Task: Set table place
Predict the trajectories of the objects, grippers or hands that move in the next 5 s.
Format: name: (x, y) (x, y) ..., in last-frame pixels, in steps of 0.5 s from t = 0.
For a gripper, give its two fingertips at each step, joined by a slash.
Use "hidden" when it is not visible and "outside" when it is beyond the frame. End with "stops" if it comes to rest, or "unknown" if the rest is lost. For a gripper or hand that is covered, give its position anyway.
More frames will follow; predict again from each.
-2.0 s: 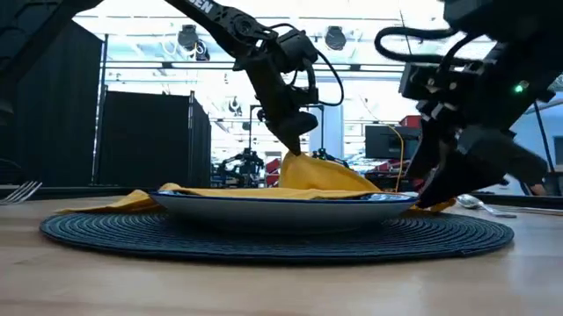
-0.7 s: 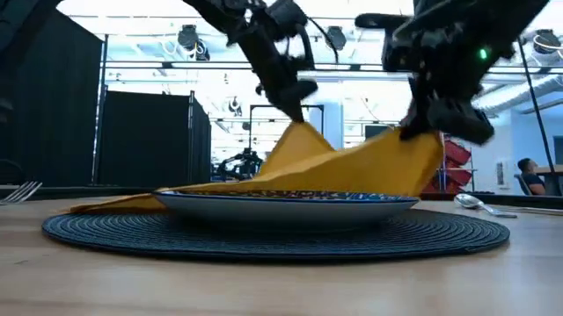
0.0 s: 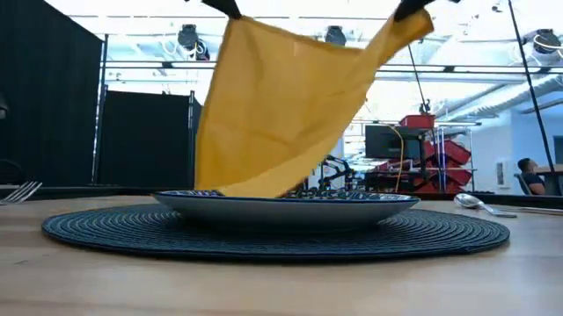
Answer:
yellow cloth napkin: (283, 104) (290, 111) (267, 110) (266, 67) (297, 84) (273, 116) (257, 139) (242, 146) (239, 151) (241, 160) (240, 166)
left gripper: (236, 19)/(240, 18) outside outside outside outside outside (194, 19)/(200, 18) (192, 40)/(196, 38) (184, 49)/(189, 47) (175, 76)/(180, 74) (165, 88)/(171, 85)
right gripper: (397, 22)/(394, 18) (398, 10)/(395, 7) (377, 27)/(374, 24) outside outside (406, 3)/(401, 0) (376, 67)/(372, 63) (369, 110)/(365, 107) (366, 118)/(362, 115) (376, 128)/(372, 126) (390, 137)/(386, 135)

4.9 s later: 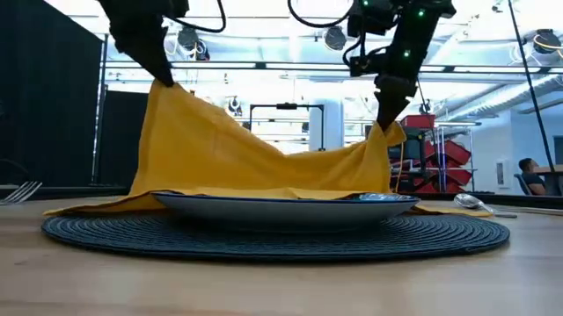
yellow cloth napkin: (241, 166) (238, 165) (238, 172) (238, 179) (238, 182) (236, 182) (232, 180) (232, 182) (234, 185) stops
left gripper: (168, 88)/(173, 85) (154, 87)/(160, 84) (154, 103)/(160, 100) (153, 118)/(160, 116) (151, 124)/(158, 121) (148, 122)/(155, 120) (135, 111)/(142, 109) (114, 126)/(122, 123) (106, 140)/(114, 138) stops
right gripper: (384, 132)/(380, 129) (413, 160)/(409, 157) (414, 166)/(410, 163) (416, 171)/(411, 169) (407, 172)/(403, 169) (375, 142)/(372, 140) (372, 132)/(369, 130) (394, 160)/(390, 158) (411, 186)/(406, 183) (435, 197)/(427, 194) (431, 193)/(424, 190)

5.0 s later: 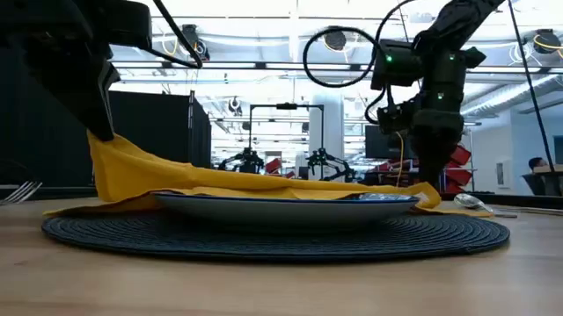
yellow cloth napkin: (236, 185) (243, 184) (245, 184) (245, 184) (245, 184) (245, 183) (245, 183) (245, 183) (246, 187) (246, 188) (250, 190)
left gripper: (106, 141)/(114, 139) (97, 143)/(105, 141) (87, 144)/(94, 141) (89, 143)/(97, 140) (93, 141)/(101, 138) (96, 139)/(105, 137) (98, 138)/(107, 136) (99, 138)/(107, 135) (99, 138)/(107, 135) (96, 139)/(105, 136) (102, 133)/(110, 131)
right gripper: (431, 193)/(424, 190) (447, 194)/(439, 191) (478, 200)/(470, 196) (450, 193)/(442, 189) (440, 186)/(430, 183) (454, 191)/(436, 190) (466, 201)/(446, 198) (460, 204)/(453, 201) (468, 204)/(464, 203) (477, 206)/(472, 204) (479, 206)/(473, 205)

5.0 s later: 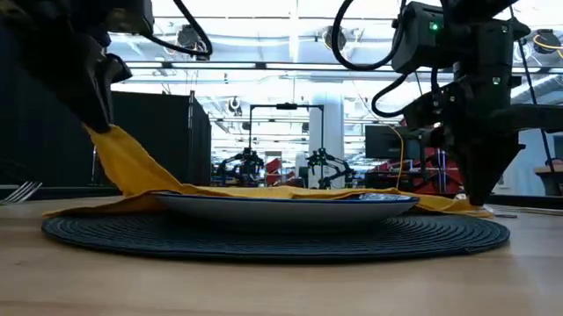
yellow cloth napkin: (250, 190) (267, 195) stops
left gripper: (102, 133)/(110, 131) (109, 139)/(122, 136) (116, 136)/(132, 133) (131, 137)/(143, 135) (153, 130)/(163, 129) (164, 144)/(173, 142) (154, 174)/(162, 172) (141, 186)/(150, 183) (133, 194)/(142, 192) (128, 199)/(138, 197) (128, 199)/(138, 197)
right gripper: (479, 206)/(473, 205) (479, 205)/(474, 204) (491, 195)/(484, 192) (488, 189)/(477, 185) (434, 179)/(426, 176) (389, 176)/(384, 173) (382, 186)/(376, 182) (382, 195)/(376, 193) (383, 198)/(377, 195) (381, 199)/(374, 197) (377, 201)/(371, 198)

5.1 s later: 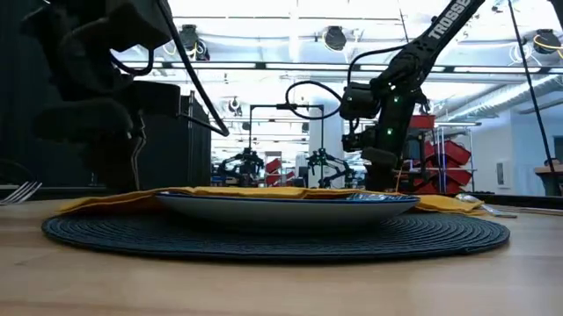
left gripper: (128, 199)/(138, 197) (128, 199)/(137, 197) (128, 199)/(137, 197) (130, 199)/(140, 197) (128, 199)/(137, 197) (133, 187)/(143, 184) (159, 130)/(168, 126) (171, 96)/(183, 92) (215, 88)/(243, 76) (258, 81)/(303, 61) (318, 99)/(335, 85)
right gripper: (376, 201)/(370, 198) (376, 202)/(370, 199) (394, 174)/(389, 171) (408, 197)/(402, 194) (418, 201)/(412, 198) (399, 189)/(393, 186) (382, 155)/(368, 152) (375, 113)/(332, 109) (418, 130)/(393, 126) (461, 147)/(453, 143) (463, 149)/(459, 145)

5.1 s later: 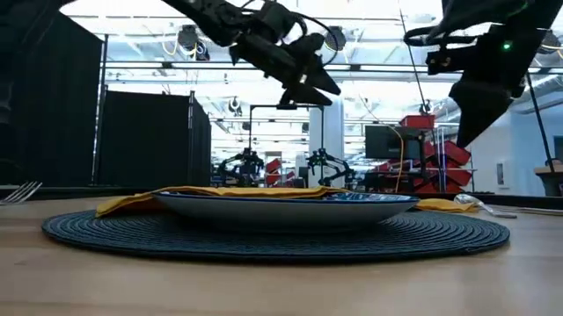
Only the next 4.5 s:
yellow cloth napkin: (267, 193) (267, 193) (267, 193) (267, 193) (267, 193) (261, 192) (253, 191) (253, 191) (253, 191) (243, 191)
left gripper: (331, 104)/(340, 92) (340, 143)/(349, 134) (329, 163)/(341, 154) (292, 176)/(302, 170) (271, 179)/(280, 175) (241, 189)/(247, 186) (194, 184)/(202, 182) (165, 190)/(174, 188) stops
right gripper: (462, 148)/(457, 145) (473, 173)/(469, 169) (457, 190)/(452, 186) (437, 202)/(432, 199) (422, 204)/(417, 200) (402, 203)/(396, 199) (378, 195)/(373, 191) (345, 159)/(340, 155) (360, 184)/(355, 179) (351, 199)/(345, 195)

